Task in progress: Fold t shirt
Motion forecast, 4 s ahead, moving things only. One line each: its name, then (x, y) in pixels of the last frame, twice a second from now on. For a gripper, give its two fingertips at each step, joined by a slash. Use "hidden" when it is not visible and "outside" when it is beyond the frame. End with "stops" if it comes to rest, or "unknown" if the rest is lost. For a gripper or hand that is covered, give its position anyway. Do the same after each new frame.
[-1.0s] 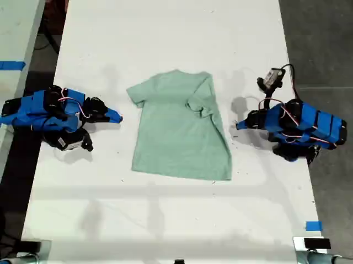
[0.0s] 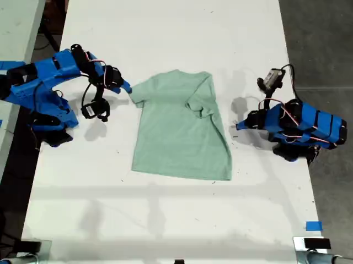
robot's left gripper: (128, 90)/(123, 90) (132, 95)/(121, 95) (137, 94)/(136, 94) (144, 79)/(144, 79) (182, 87)/(182, 87) (173, 80)/(162, 78) (126, 116)/(120, 118) (124, 123)/(120, 125) (124, 123)/(120, 125)

